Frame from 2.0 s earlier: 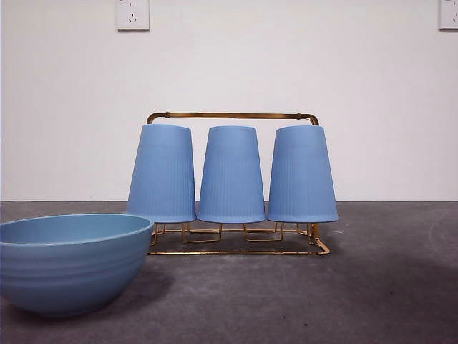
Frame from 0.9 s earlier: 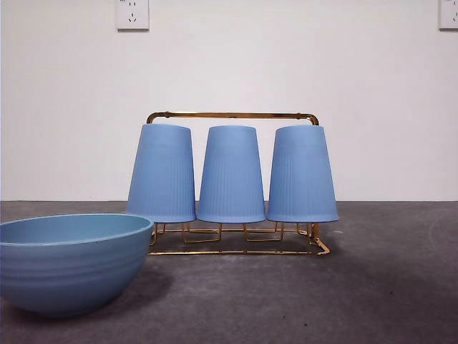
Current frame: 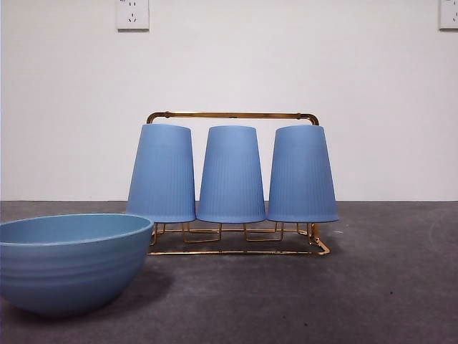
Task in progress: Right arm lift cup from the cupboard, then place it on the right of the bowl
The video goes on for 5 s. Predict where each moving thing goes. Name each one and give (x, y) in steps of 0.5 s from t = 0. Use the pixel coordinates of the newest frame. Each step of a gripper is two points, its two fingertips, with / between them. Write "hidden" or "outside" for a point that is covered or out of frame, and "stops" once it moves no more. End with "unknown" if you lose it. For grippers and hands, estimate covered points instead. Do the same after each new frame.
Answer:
blue ribbed cup: (302, 174) (302, 174) (302, 174) (302, 174) (302, 174) (301, 171) (298, 160) (327, 40) (383, 11) (413, 112) (316, 128)
left black gripper: outside outside (9, 70)/(0, 87) (10, 70)/(0, 87) (11, 69)/(0, 86) (13, 68)/(0, 85) (14, 67)/(0, 85) (16, 66)/(0, 83) (15, 24)/(0, 50) (3, 89)/(0, 144) (68, 54)/(19, 154)
right black gripper: outside (430, 76)/(457, 93) (387, 77)/(435, 93) (315, 49)/(367, 66) (284, 116)/(333, 120) (275, 140)/(324, 139) (281, 130)/(322, 128) (323, 3)/(363, 10) outside (425, 48)/(457, 90) (341, 62)/(382, 130)

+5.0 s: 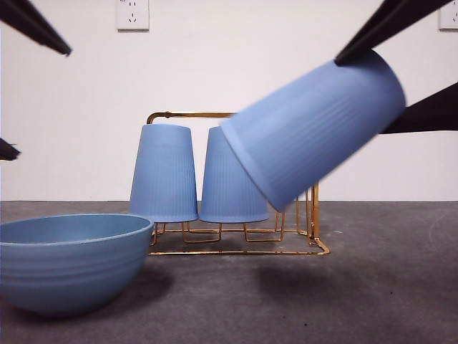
blue ribbed cup: (312, 129) (277, 113) (205, 130) (167, 122) (161, 98) (166, 82) (189, 95) (215, 141) (219, 187) (206, 225) (213, 231)
left black gripper: (70, 52)/(19, 154) (129, 47)/(89, 151) (153, 59)/(120, 165) (146, 43)/(119, 122) (143, 41)/(124, 59) (163, 22)/(143, 38) (195, 42)/(173, 52) (243, 101)/(222, 102) (255, 163)/(235, 153) (238, 204)/(221, 190) (264, 170)/(197, 168)
right black gripper: (338, 62)/(379, 132) (306, 48)/(343, 123) (239, 65)/(276, 141) (207, 59)/(243, 140) (199, 43)/(236, 138) (228, 63)/(271, 159) (325, 111)/(367, 176) (420, 83)/(450, 133) (426, 90)/(456, 137) stops

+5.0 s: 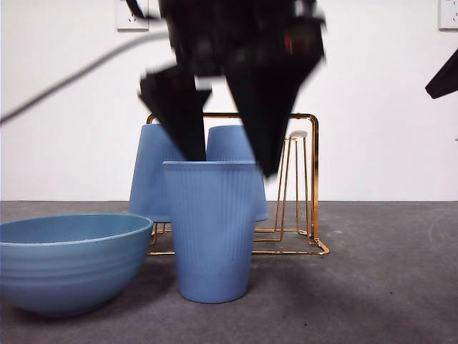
left black gripper: (269, 177)/(202, 174) (146, 9)/(91, 34) (17, 37)/(3, 56) outside outside outside outside outside outside outside outside
right black gripper: (429, 93)/(457, 140) (379, 55)/(419, 80) (343, 32)/(386, 49) (321, 1)/(358, 29) (321, 0)/(358, 29) (320, 0)/(358, 28) (320, 0)/(357, 27) (361, 0)/(398, 7) outside outside outside

